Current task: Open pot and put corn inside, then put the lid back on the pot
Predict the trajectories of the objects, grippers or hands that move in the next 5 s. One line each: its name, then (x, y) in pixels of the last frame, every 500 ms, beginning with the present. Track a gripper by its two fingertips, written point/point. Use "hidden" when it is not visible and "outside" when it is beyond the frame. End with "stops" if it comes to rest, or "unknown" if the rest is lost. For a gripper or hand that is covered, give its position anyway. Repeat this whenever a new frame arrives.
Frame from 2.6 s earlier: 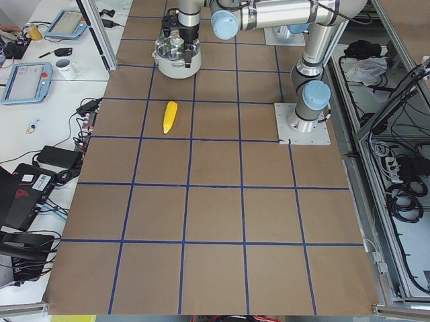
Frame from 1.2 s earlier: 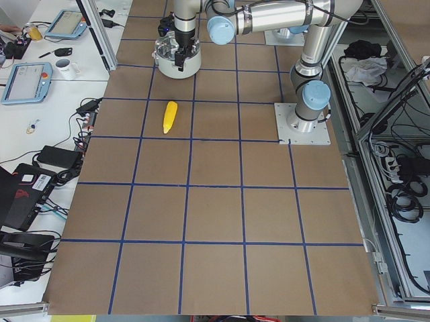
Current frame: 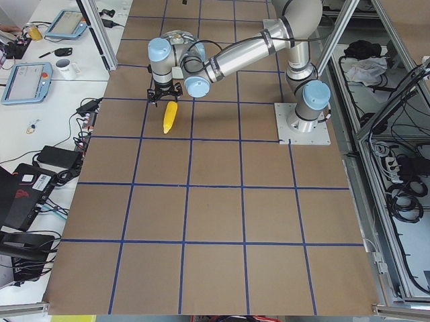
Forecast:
yellow corn cob: (170, 116) (170, 116) (170, 116) (170, 116) (170, 116) (171, 99) (172, 78) (173, 62) (173, 56) (174, 49) (174, 46)
robot's left gripper: (157, 108)/(176, 104) (155, 113)/(173, 111) (158, 118)/(176, 116) (162, 120)/(179, 117) (163, 121)/(179, 119) (166, 120)/(175, 119) (165, 98)/(174, 97) (169, 59)/(175, 59) (165, 45)/(171, 46) (168, 46)/(173, 47) (170, 49)/(176, 50)
robot's right gripper: (181, 9)/outside (174, 38)/(177, 28) (172, 46)/(174, 36) (172, 46)/(174, 40) (171, 40)/(172, 35) (178, 11)/(179, 6) outside stops

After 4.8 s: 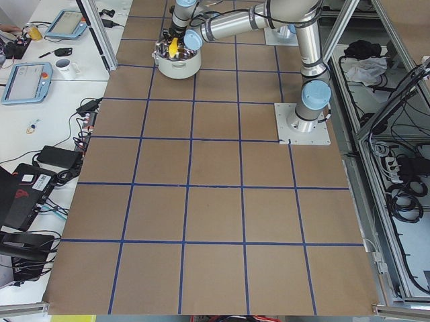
glass pot lid: hidden hidden hidden hidden hidden hidden (181, 26) (178, 38) (177, 43) stops
robot's left gripper: (170, 48)/(175, 48) (170, 51)/(176, 51) (166, 47)/(180, 46) (164, 41)/(180, 38) (158, 51)/(172, 44) (167, 58)/(175, 46) (180, 56)/(183, 44) (190, 61)/(189, 48) (192, 64)/(191, 52) stops
robot's right gripper: outside outside outside outside outside outside (175, 26)/(177, 22) (173, 37)/(175, 33) (173, 40)/(175, 35) (173, 42)/(175, 37) (172, 44)/(174, 39)

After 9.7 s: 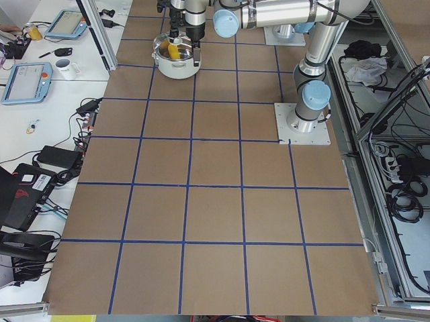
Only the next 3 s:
robot's right gripper: (171, 45)/(172, 40) (171, 45)/(173, 40) (172, 45)/(173, 40) (172, 45)/(173, 40) (175, 34)/(177, 24) (193, 2)/outside outside

